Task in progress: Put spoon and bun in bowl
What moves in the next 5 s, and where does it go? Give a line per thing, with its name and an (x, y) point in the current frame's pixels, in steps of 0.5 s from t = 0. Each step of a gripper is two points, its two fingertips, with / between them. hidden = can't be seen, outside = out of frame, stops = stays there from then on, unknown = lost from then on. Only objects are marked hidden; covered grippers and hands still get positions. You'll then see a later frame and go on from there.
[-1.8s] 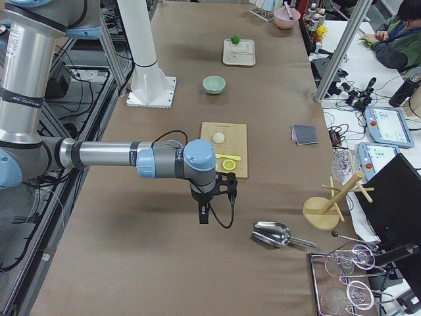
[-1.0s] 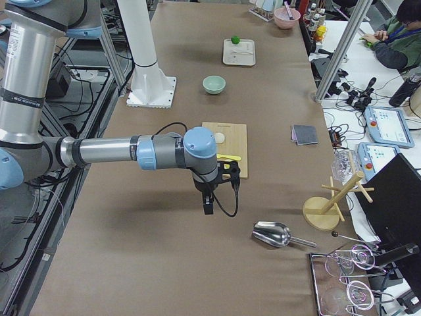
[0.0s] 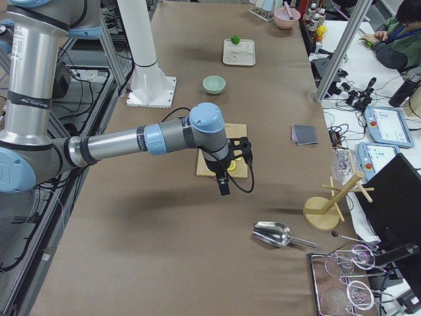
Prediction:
white spoon: (242, 51) (242, 51) (242, 51) (242, 51) (242, 51) (242, 51) (242, 51) (242, 55) (242, 61) hidden hidden
robot's left gripper: outside outside/(243, 1) (249, 16)/(246, 21) (251, 35)/(249, 40) (250, 46)/(249, 50) (248, 50)/(247, 53) (247, 52)/(247, 54) (249, 52)/(249, 53) (243, 66)/(243, 66) (231, 76)/(231, 77) (225, 78)/(225, 78)
robot's right gripper: (222, 172)/(226, 193) (227, 161)/(232, 182) (235, 141)/(238, 158) (235, 130)/(237, 145) stops

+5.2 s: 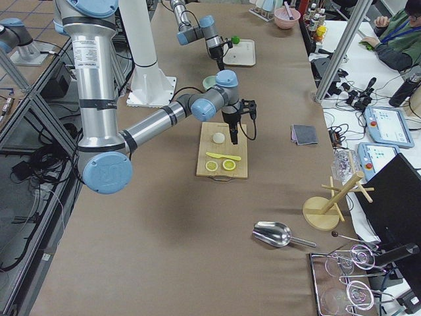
white bun: (218, 138) (218, 138) (218, 138) (219, 133) (219, 123) (219, 114) (216, 104) (213, 94) (211, 86) stops
robot's left gripper: (225, 77)/(225, 78) (227, 62)/(226, 66) (240, 31)/(237, 36) (242, 20)/(238, 25) (242, 20)/(238, 24) (242, 20)/(238, 25) (242, 20)/(238, 25) (242, 21)/(238, 26) (242, 21)/(238, 26) (237, 20)/(234, 25) (234, 6)/(232, 13)
robot's right gripper: (234, 129)/(235, 144) (233, 128)/(233, 142) (226, 126)/(225, 139) (219, 131)/(218, 142) (219, 133)/(219, 138) (218, 111)/(218, 113) (214, 80)/(214, 81) (214, 70)/(214, 76) (218, 67)/(217, 80) (234, 89)/(235, 101) (243, 124)/(247, 137)

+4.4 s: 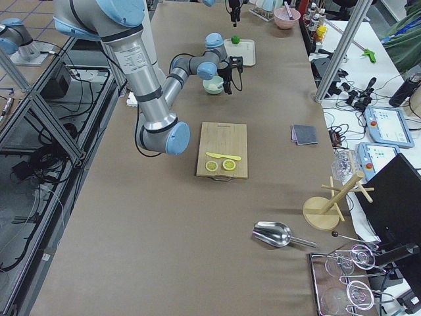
robot's left gripper: (238, 21)/(235, 26) (235, 9)/(233, 16) outside/(232, 4) outside stops
robot's right gripper: (231, 84)/(231, 96) (243, 118)/(246, 130) (237, 159)/(244, 174) (222, 193)/(226, 214) (211, 211)/(210, 234) (209, 213)/(208, 236) stops

